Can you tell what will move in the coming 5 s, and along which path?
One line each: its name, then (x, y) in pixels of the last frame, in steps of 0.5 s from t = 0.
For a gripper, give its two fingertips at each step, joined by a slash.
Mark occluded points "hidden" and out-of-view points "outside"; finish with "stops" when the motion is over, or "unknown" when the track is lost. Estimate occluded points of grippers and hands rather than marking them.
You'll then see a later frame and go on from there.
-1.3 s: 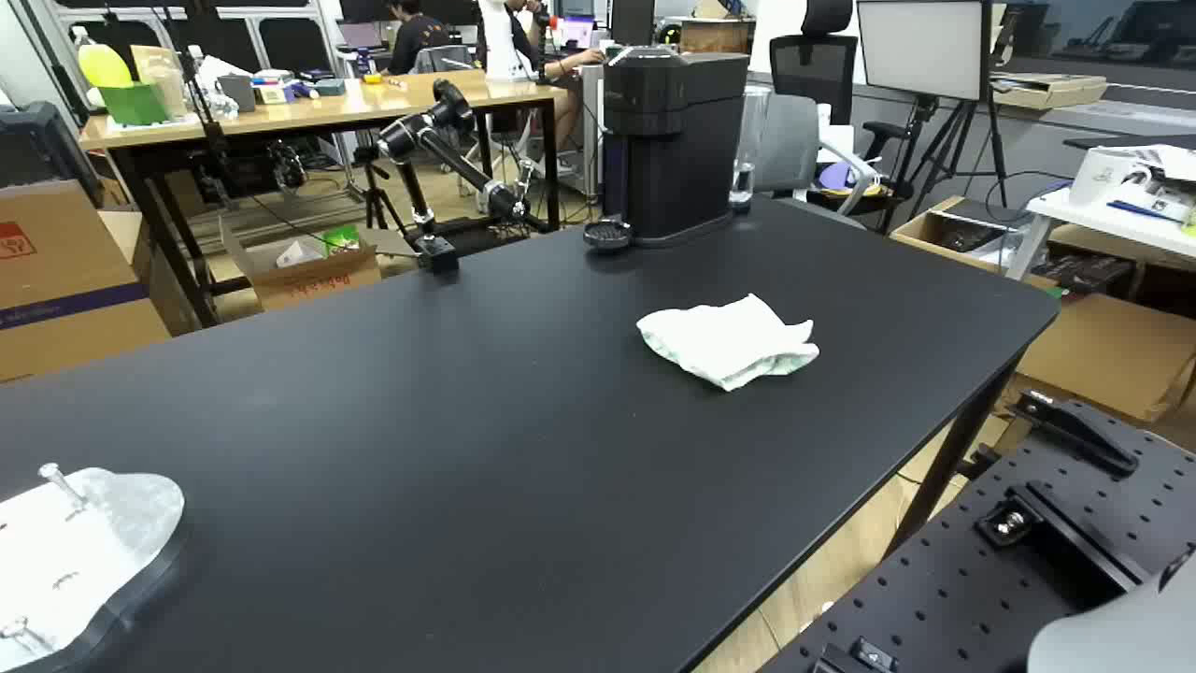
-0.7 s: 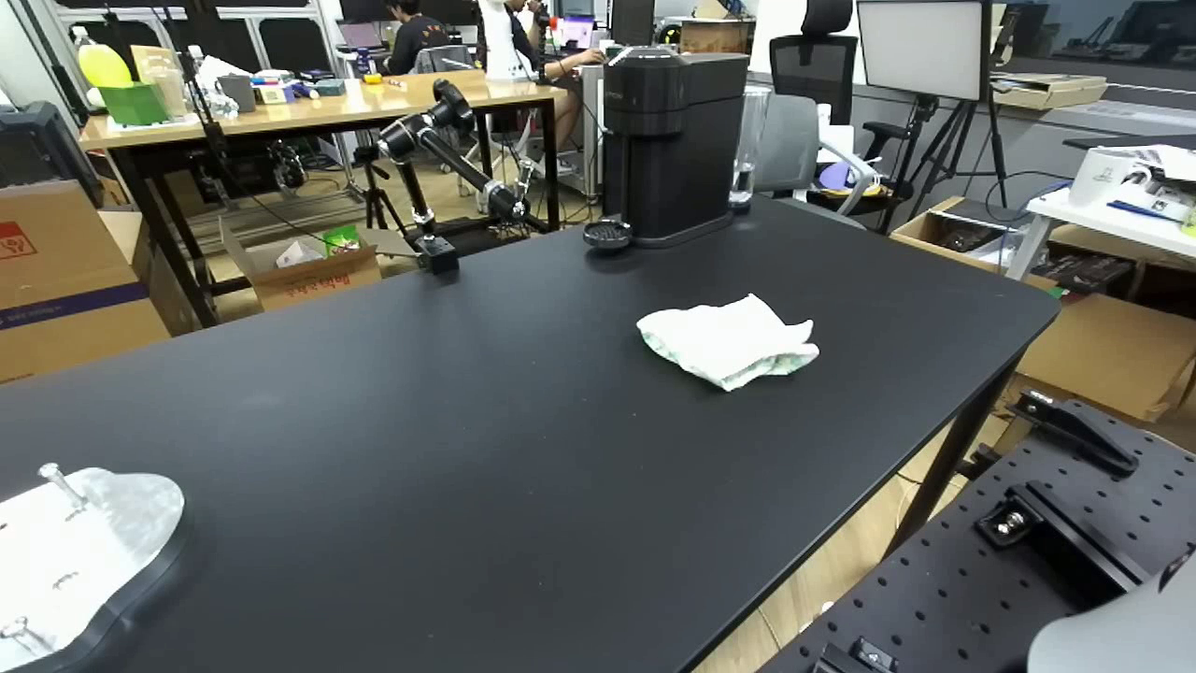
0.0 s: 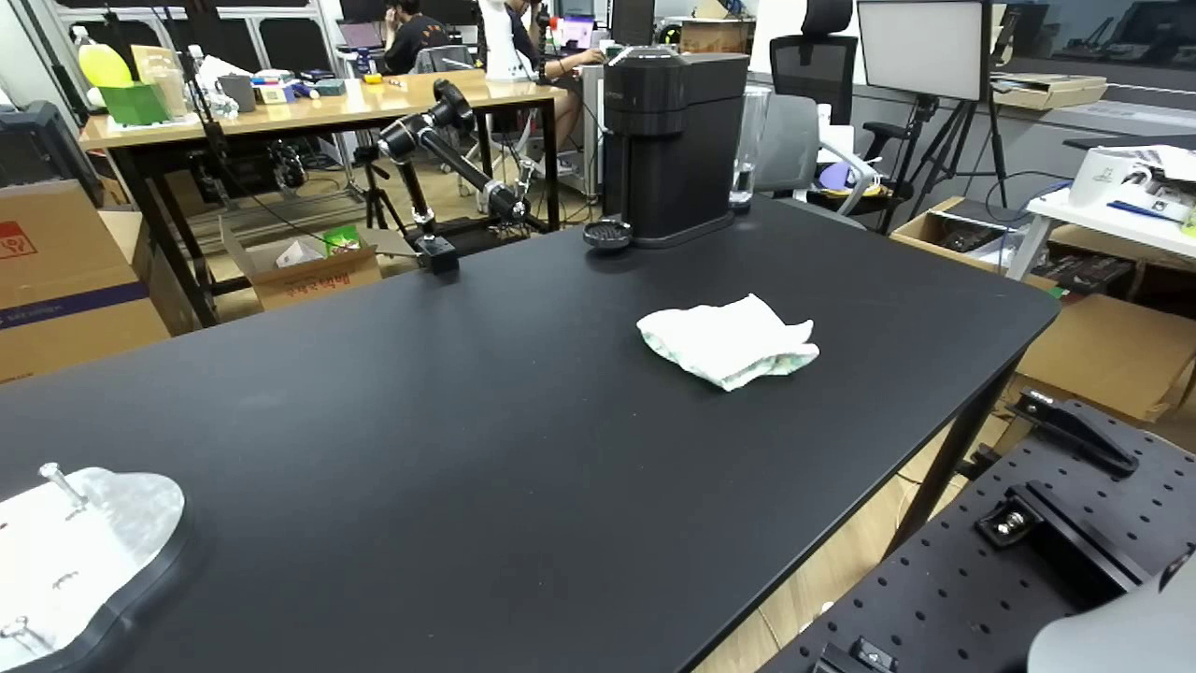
white cloth with green pattern: (729, 342) (729, 342) (729, 342) (729, 342) (729, 342) (729, 342) (729, 342) (729, 342) (728, 341) (727, 332) (714, 289)
black two-finger robot gripper: outside (690, 120)/(770, 86) (712, 135)/(787, 101) (711, 178)/(780, 145) (713, 253)/(772, 220) (758, 315)/(810, 280) (756, 340)/(798, 306) (742, 347)/(769, 323) (736, 336)/(748, 326) (734, 302)/(740, 298) (713, 211)/(721, 208)

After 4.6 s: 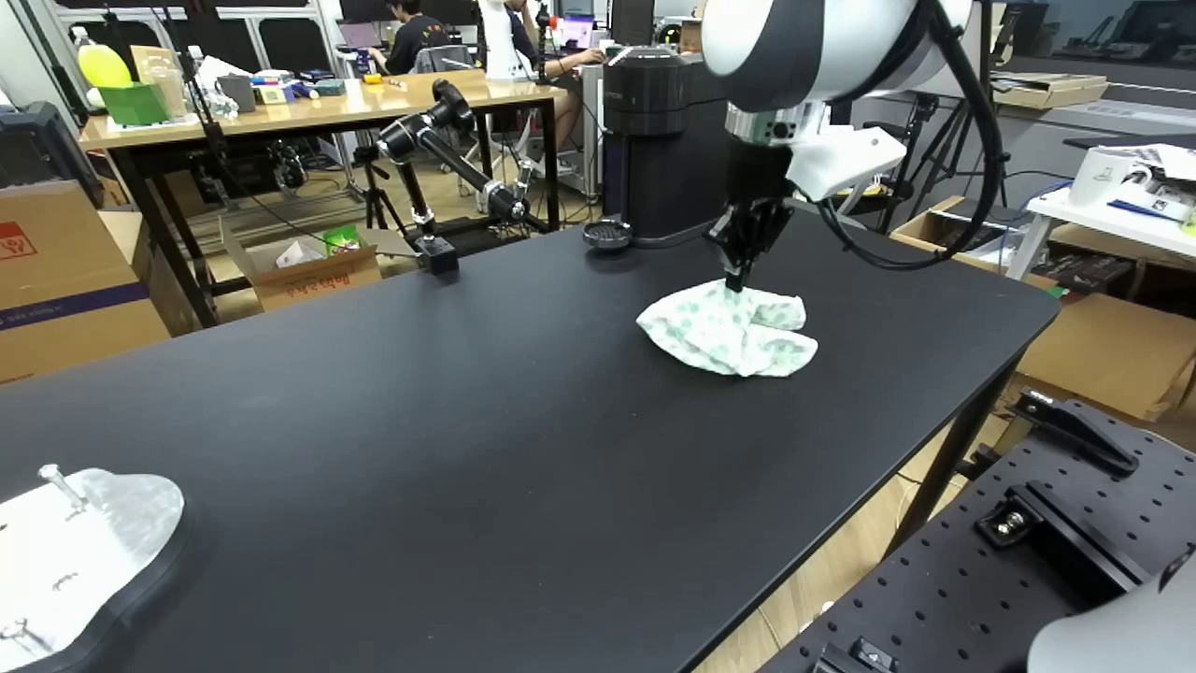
white cloth with green pattern: (727, 329) (707, 275) (640, 161) (555, 100) (487, 97) (473, 101) (508, 120) (547, 151) (553, 171) (555, 194) (547, 230)
black two-finger robot gripper: (733, 292)/(738, 288) (710, 198)/(718, 194) outside outside outside outside outside (560, 58)/(568, 56) (576, 99)/(585, 97) (585, 130)/(600, 129) (565, 128)/(609, 130)

